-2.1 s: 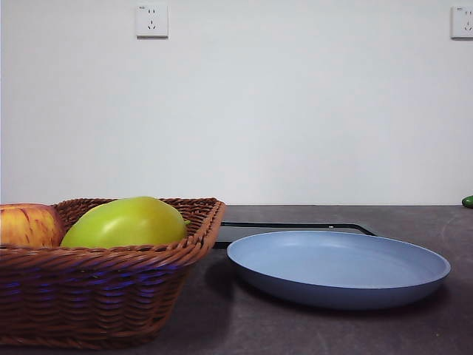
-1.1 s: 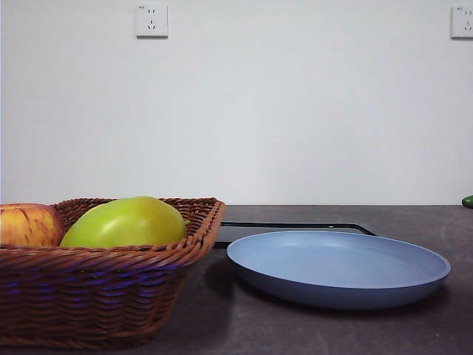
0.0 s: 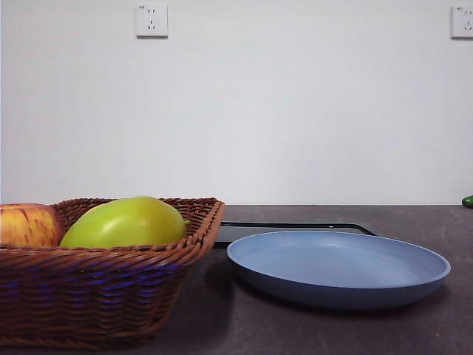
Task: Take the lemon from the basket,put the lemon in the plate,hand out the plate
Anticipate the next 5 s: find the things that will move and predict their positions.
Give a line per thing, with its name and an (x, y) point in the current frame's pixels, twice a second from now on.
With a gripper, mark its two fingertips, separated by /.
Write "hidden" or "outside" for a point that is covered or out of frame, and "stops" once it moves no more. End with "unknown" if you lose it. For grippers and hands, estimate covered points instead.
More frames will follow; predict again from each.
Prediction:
blue plate: (338, 268) (338, 268) (338, 268) (338, 268) (337, 262) (355, 122) (362, 91) (356, 112) (334, 177) (324, 175) (322, 180)
yellow lemon: hidden hidden hidden hidden hidden hidden hidden hidden (248, 79) (285, 130) (304, 148)
left gripper: outside (39, 48)/(42, 43) (62, 96)/(88, 68) (60, 101)/(97, 66) (59, 103)/(100, 66) (68, 142)/(113, 121) (90, 220)/(133, 210) (119, 199)/(160, 188) (222, 89)/(277, 69) (256, 136)/(319, 130) (261, 135)/(324, 120)
right gripper: outside outside (449, 126)/(472, 136) (411, 226)/(451, 235) (418, 251)/(426, 254) (442, 121)/(451, 127) (457, 91)/(465, 98) (452, 111)/(460, 117) (428, 171)/(437, 177) (420, 168)/(430, 173) (418, 171)/(427, 176)

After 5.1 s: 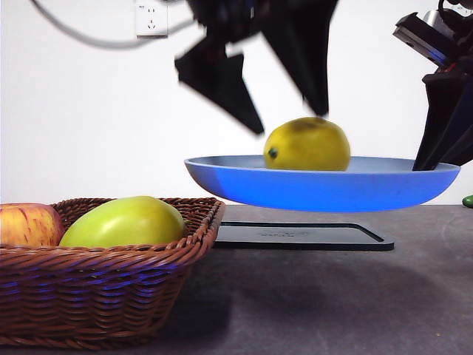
blue plate: (322, 182) (314, 185) (303, 210) (295, 226) stops
yellow lemon: (307, 149) (336, 168) (308, 198) (301, 215) stops
left gripper: (260, 132)/(322, 114) outside outside outside outside (71, 22)/(103, 40) (46, 47)/(49, 41) (31, 35)/(34, 29) (30, 35)/(33, 28) outside outside
right gripper: (418, 172)/(427, 177) (389, 180)/(397, 184) (363, 204)/(374, 211) (357, 190)/(373, 198) (407, 114)/(424, 121) (446, 62)/(456, 66) (431, 55)/(434, 61) (437, 74)/(441, 81) stops

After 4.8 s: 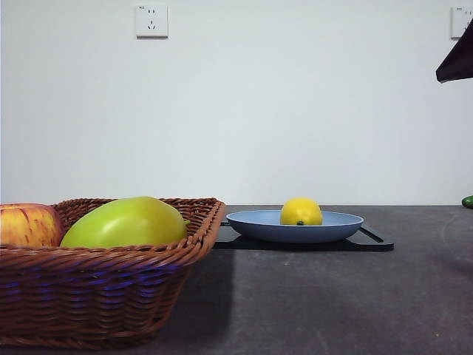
right gripper: (437, 74)/(441, 81) (437, 74)/(441, 81) (437, 74)/(441, 81) (461, 81)/(465, 88) outside outside outside outside outside outside outside

